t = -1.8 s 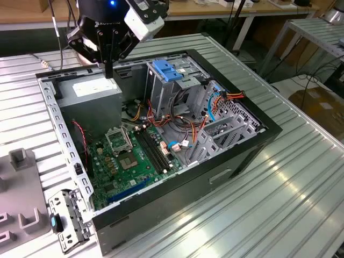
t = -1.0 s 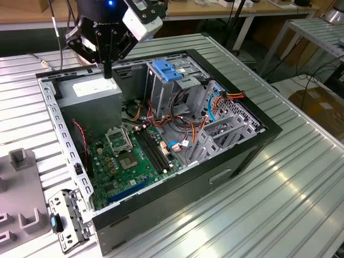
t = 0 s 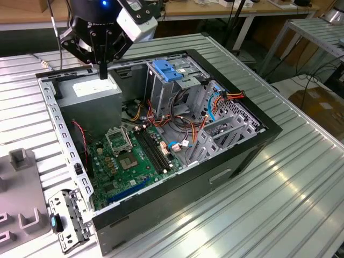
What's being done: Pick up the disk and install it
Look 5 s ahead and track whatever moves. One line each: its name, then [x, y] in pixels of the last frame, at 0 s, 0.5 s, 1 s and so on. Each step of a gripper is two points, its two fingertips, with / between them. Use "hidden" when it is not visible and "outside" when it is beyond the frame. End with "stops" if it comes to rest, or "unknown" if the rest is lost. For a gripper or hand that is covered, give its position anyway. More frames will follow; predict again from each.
gripper: [103, 77]/[103, 78] [101, 78]/[100, 78] [97, 79]/[96, 79] [94, 79]/[93, 79] [91, 80]/[91, 80] [89, 80]/[89, 80] [86, 81]/[85, 81] [82, 82]/[82, 82] [78, 83]/[78, 83] [75, 83]/[75, 83] [71, 84]/[70, 84]

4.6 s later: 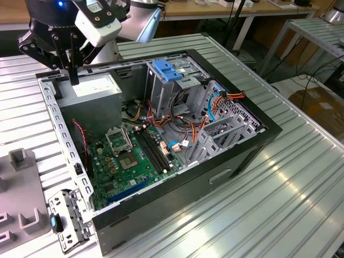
gripper: [75, 83]/[75, 83] [69, 84]/[69, 84] [64, 85]/[64, 85] [59, 85]/[59, 85] [55, 85]/[54, 85] [47, 85]/[47, 85] [40, 85]/[39, 85] [34, 86]/[34, 86] [29, 87]/[29, 87] [24, 87]/[24, 87] [18, 88]/[18, 88]

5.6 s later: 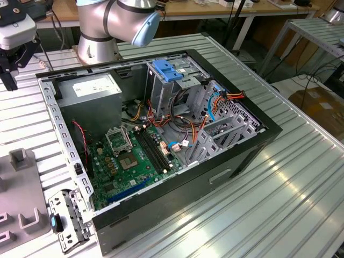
gripper: [13, 89]/[13, 89] [8, 90]/[7, 90] [3, 91]/[3, 91] outside outside outside outside outside outside outside outside

